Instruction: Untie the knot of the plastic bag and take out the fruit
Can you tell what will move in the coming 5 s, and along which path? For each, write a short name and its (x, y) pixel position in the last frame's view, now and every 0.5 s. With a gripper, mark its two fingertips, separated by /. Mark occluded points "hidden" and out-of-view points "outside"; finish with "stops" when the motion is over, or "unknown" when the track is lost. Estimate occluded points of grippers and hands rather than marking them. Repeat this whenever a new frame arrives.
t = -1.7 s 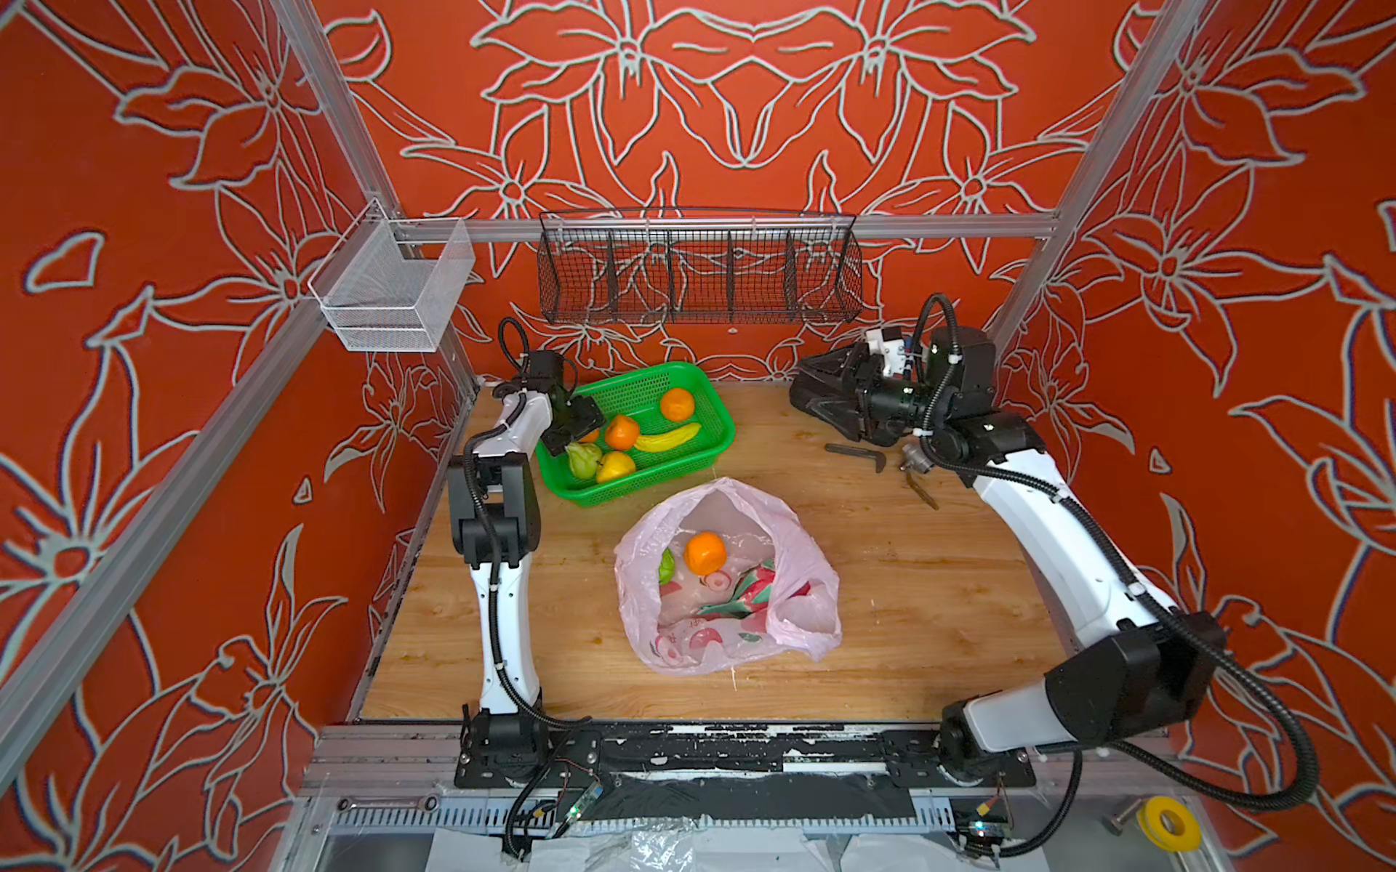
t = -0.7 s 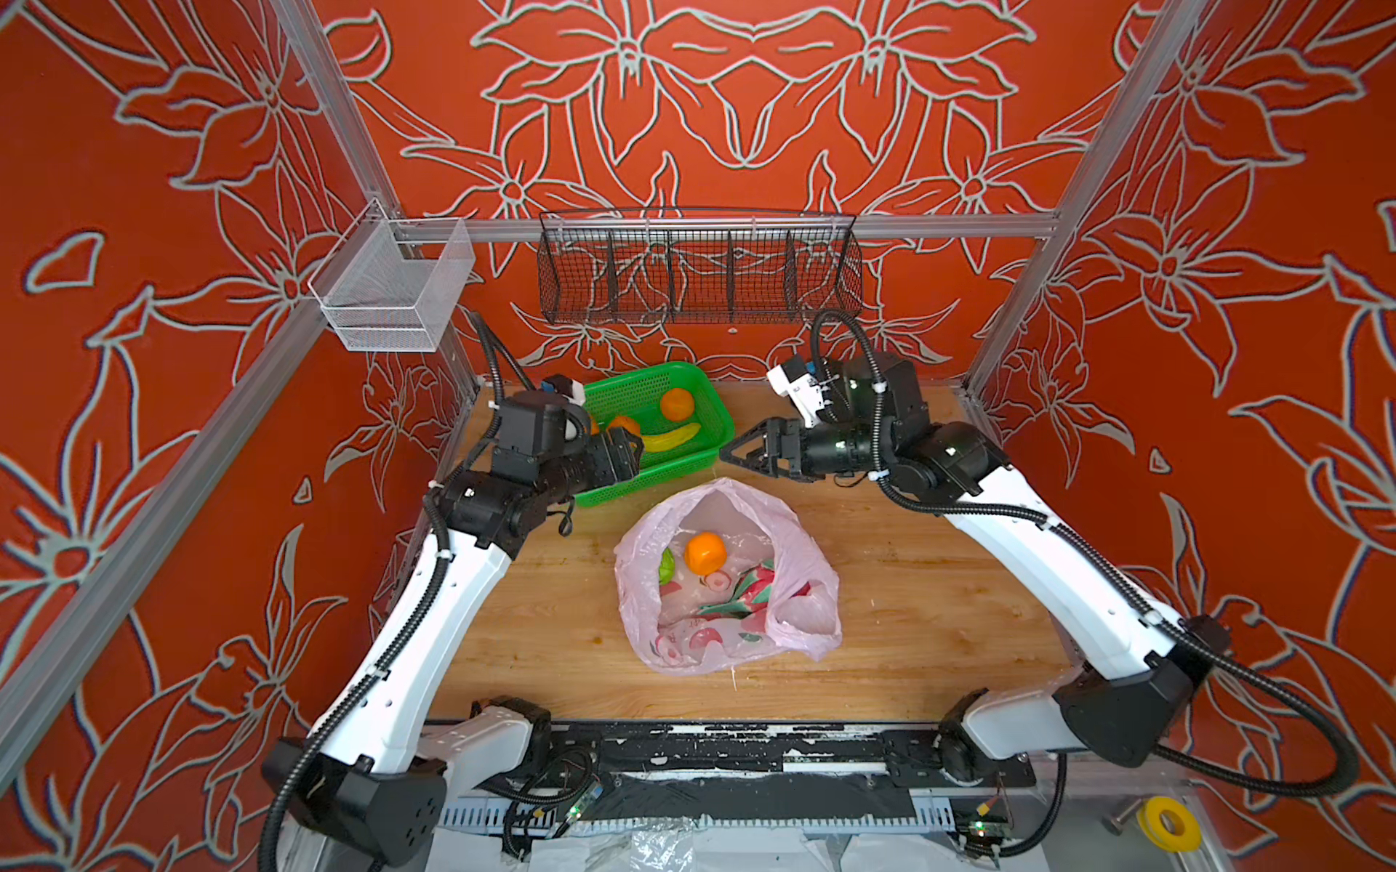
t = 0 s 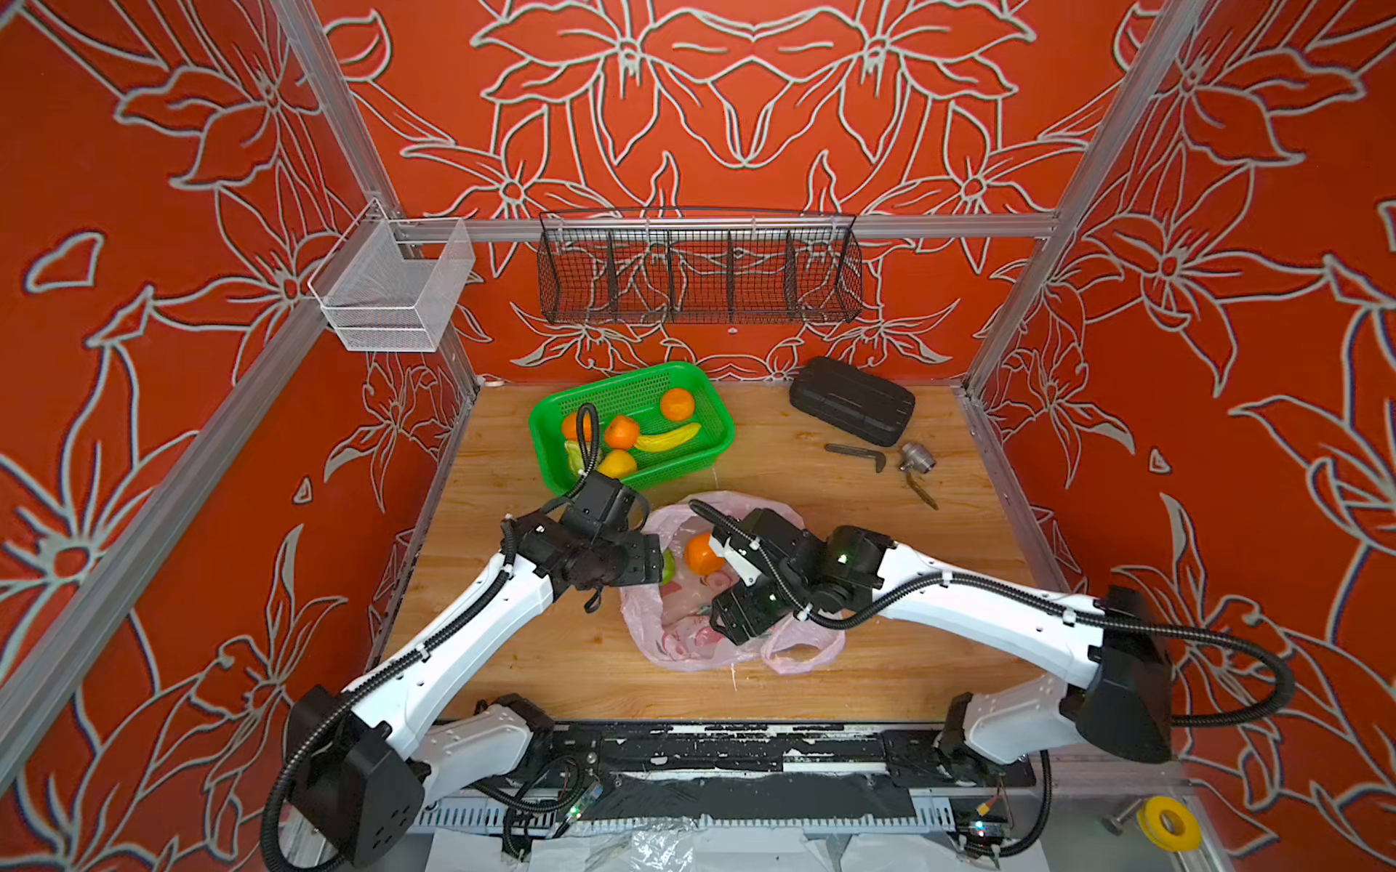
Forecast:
pink plastic bag: (729, 582) (738, 586) (747, 589) stops
left gripper: (665, 556)/(663, 567) (678, 557)/(675, 568) (690, 559)/(688, 568) (702, 560)/(700, 569) (699, 560)/(697, 569) (696, 560)/(694, 569) (696, 560)/(694, 569) (697, 560)/(695, 569) (697, 563)/(695, 572) (694, 565)/(692, 574) (693, 549)/(691, 558)
right gripper: (711, 608)/(720, 628) (719, 599)/(731, 621) (727, 589)/(743, 613) (735, 580)/(755, 606) (725, 569)/(749, 595) (720, 560)/(746, 586) (745, 556)/(760, 582) (749, 557)/(765, 584) (735, 560)/(761, 588) (735, 559)/(758, 585) (731, 546)/(743, 571)

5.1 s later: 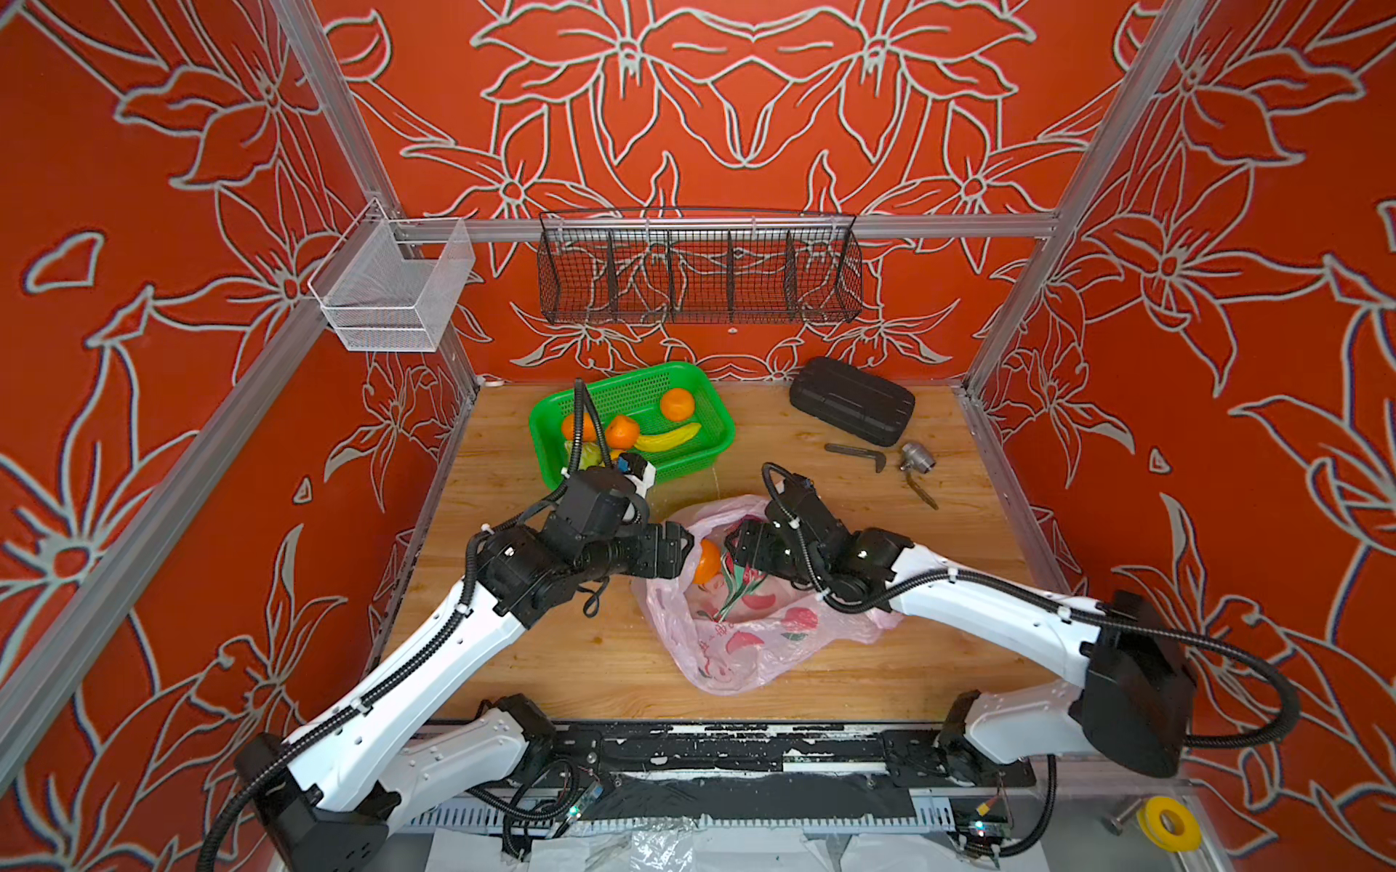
pink dragon fruit: (750, 569) (755, 556) (759, 565) (766, 529) (772, 484) (766, 448) (758, 451) (742, 443) (653, 446) (633, 430) (646, 409)
left gripper: (694, 543)/(691, 552) (722, 534)/(720, 543) (722, 504)/(720, 514) (723, 479)/(720, 494) (736, 452)/(728, 473) (762, 435)/(750, 463) (780, 441)/(768, 470) (766, 434)/(755, 462) (668, 418)/(642, 453) (634, 402)/(612, 436) (644, 389)/(628, 421)
right gripper: (729, 541)/(737, 565) (729, 543)/(739, 569) (733, 562)/(746, 586) (740, 537)/(757, 563) (745, 500)/(764, 527) (741, 467)/(760, 493) (736, 468)/(754, 493) (768, 423)/(742, 475) (766, 437)/(774, 470) (769, 456)/(784, 484) (770, 462)/(785, 488)

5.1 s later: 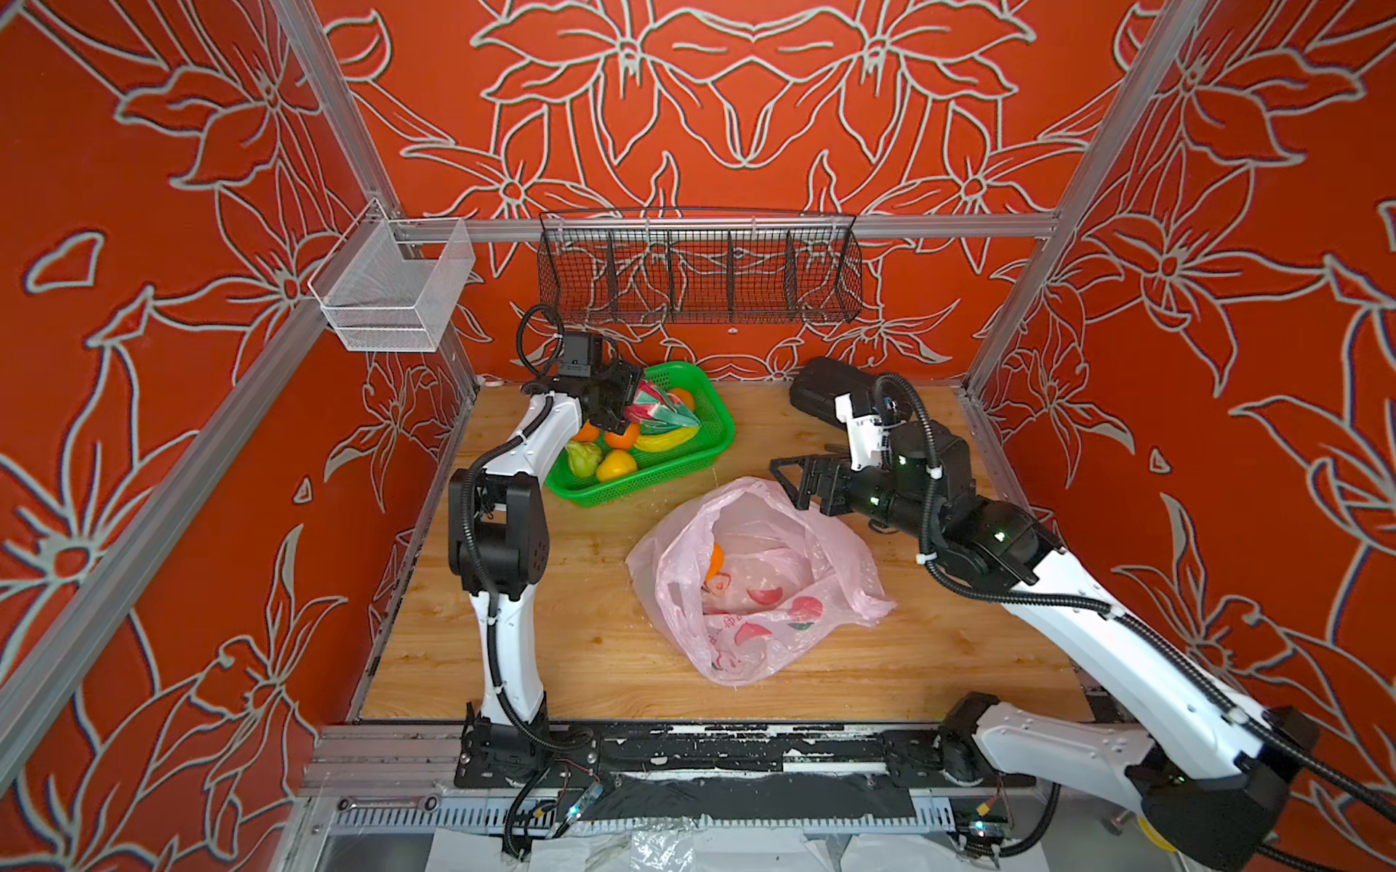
left gripper: (648, 386)/(633, 419) (650, 388)/(635, 421) (650, 387)/(634, 424) (645, 377)/(627, 426) (630, 352)/(612, 411) (646, 381)/(628, 437) (695, 483)/(680, 520) (700, 554)/(691, 580) (673, 603)/(668, 615) (640, 616)/(638, 624) (641, 606)/(639, 615)
right gripper: (770, 462)/(785, 488) (772, 453)/(785, 482) (777, 456)/(790, 484) (781, 456)/(794, 484) (781, 459)/(794, 485) (770, 476)/(783, 500) (745, 516)/(759, 535) (732, 554)/(745, 572) (728, 579)/(733, 604) (725, 582)/(726, 610) (698, 545)/(694, 573)

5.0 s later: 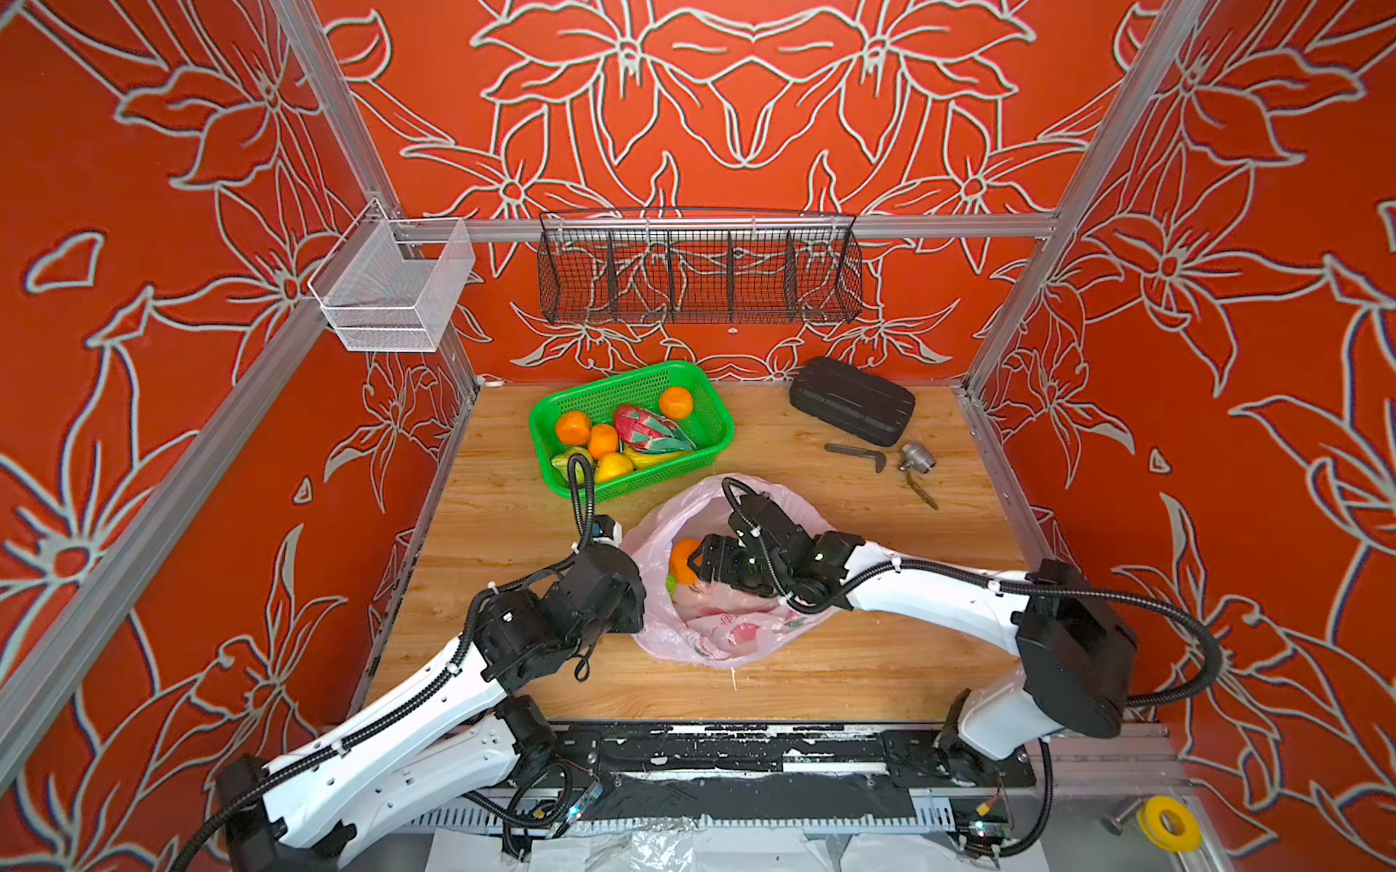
orange: (687, 560) (683, 562) (681, 565) (686, 568) (692, 569) (695, 571) (710, 547) (724, 496) (745, 452) (766, 423) (761, 416)
left gripper: (641, 606)/(639, 615) (646, 604)/(643, 613) (641, 604)/(639, 613) (645, 606)/(643, 614) (647, 604)/(645, 613) (669, 571)/(667, 579) (672, 555)/(670, 566) (699, 511)/(696, 543) (743, 453)/(756, 484) (766, 408)/(781, 447) (759, 403)/(777, 438)
right gripper: (698, 545)/(694, 573) (670, 538)/(694, 569) (665, 547)/(696, 576) (671, 551)/(699, 579) (679, 552)/(704, 582) (688, 552)/(698, 582) (702, 534)/(710, 563) (717, 483)/(730, 512) (749, 429)/(762, 461) (774, 403)/(785, 438) (780, 403)/(790, 439)

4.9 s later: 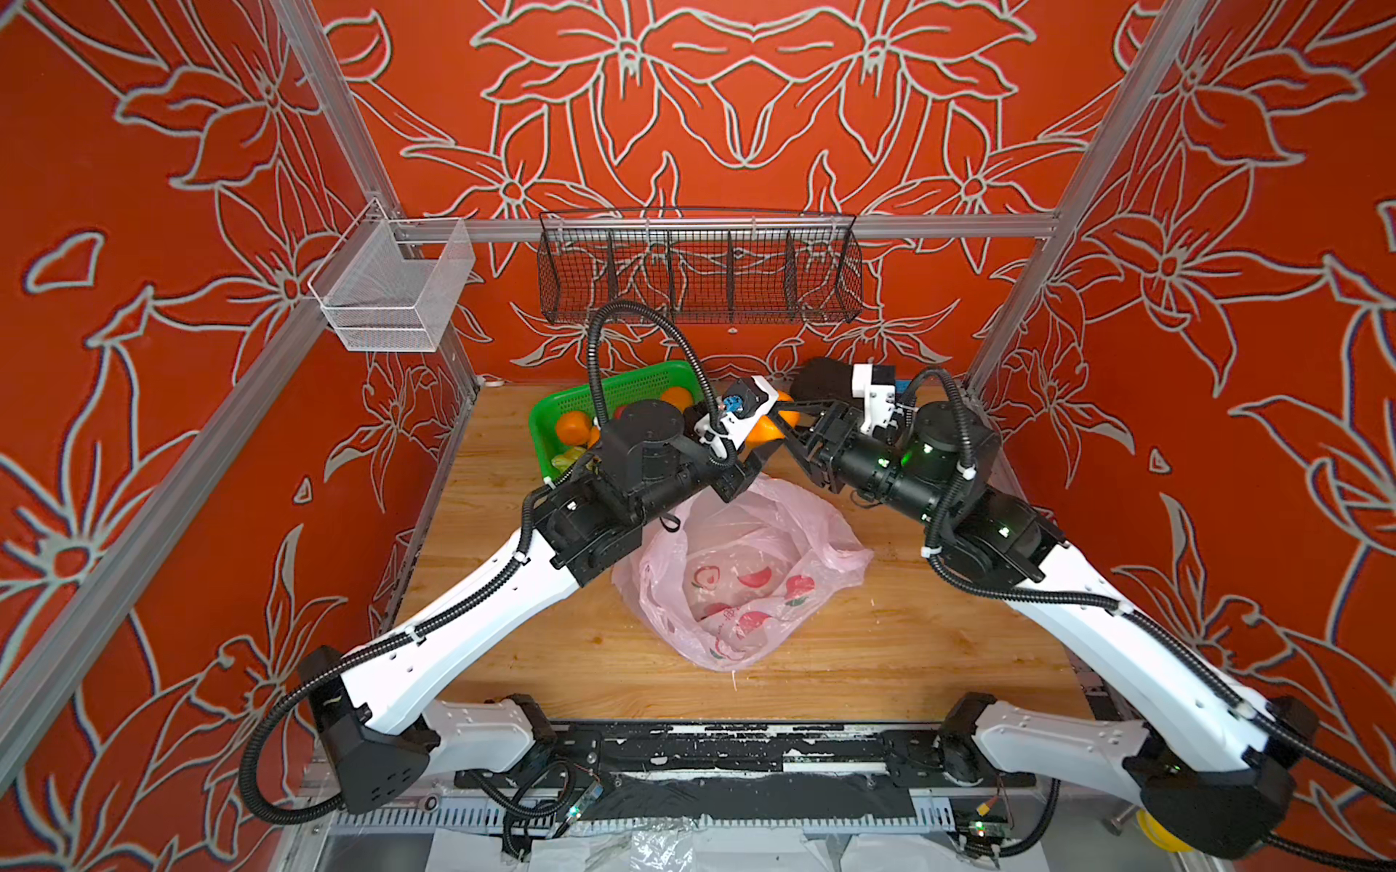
orange: (766, 421) (744, 399) (661, 406) (615, 421) (642, 433) (680, 417) (697, 427) stops
left gripper: (763, 408)/(781, 443) (739, 384)/(761, 421) (670, 399)/(667, 428) (630, 414)/(611, 439) (651, 415)/(631, 446) (687, 404)/(669, 430) (704, 405)/(686, 442) (694, 394)/(670, 430) (683, 381)/(652, 416) (683, 487)/(670, 512) (662, 561)/(658, 575)
right gripper: (777, 405)/(785, 440) (794, 395)/(811, 436) (794, 403)/(814, 439) (791, 412)/(813, 445) (786, 419)/(807, 449) (777, 423)/(797, 455) (789, 423)/(808, 454) (783, 438)/(803, 466) (777, 453)/(796, 480) (736, 510)/(751, 533) (705, 554)/(715, 577)

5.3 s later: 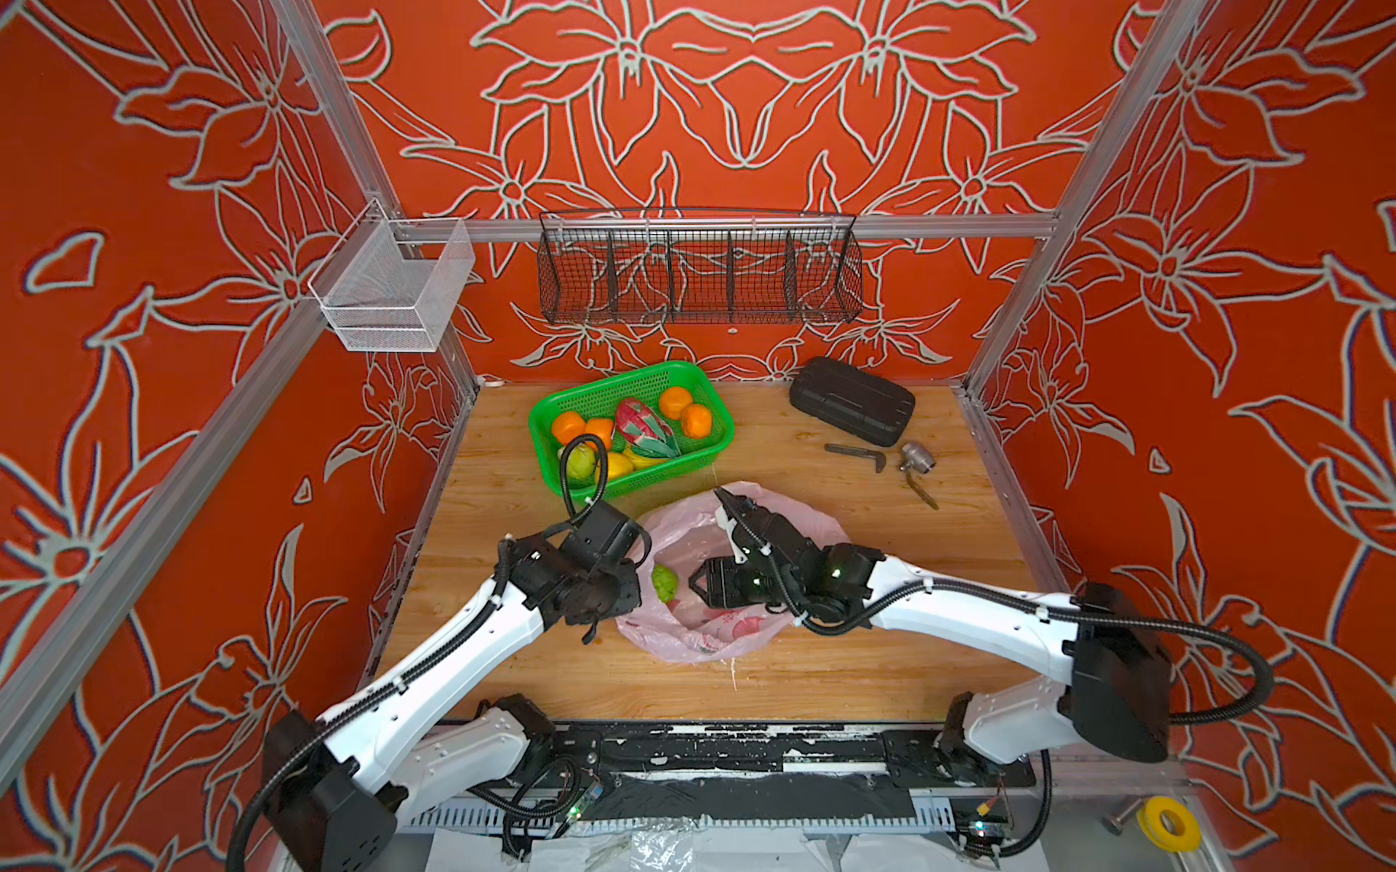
pink plastic bag: (724, 573) (695, 581) (684, 578) (676, 576) (672, 576) (688, 576) (705, 568) (721, 552) stops
green fruit: (663, 582) (638, 592) (629, 593) (623, 593) (619, 593) (651, 580) (678, 568) (700, 543) (735, 476) (745, 452) (748, 445)
left gripper: (639, 589)/(635, 597) (614, 621)/(609, 630) (609, 628)/(604, 637) (609, 628)/(604, 637) (609, 628)/(604, 637) (619, 594)/(615, 603) (633, 563)/(629, 572) (655, 532)/(649, 547) (682, 490)/(686, 514) (715, 463)/(746, 479) (742, 434)/(763, 469)
right gripper: (691, 573)/(698, 597) (653, 579)/(662, 606) (623, 581)/(633, 610) (610, 582)/(621, 610) (609, 582)/(619, 610) (637, 578)/(652, 601) (662, 573)/(680, 593) (683, 548)/(702, 569) (718, 470)/(734, 498) (731, 434)/(749, 469) (737, 425)/(755, 462)

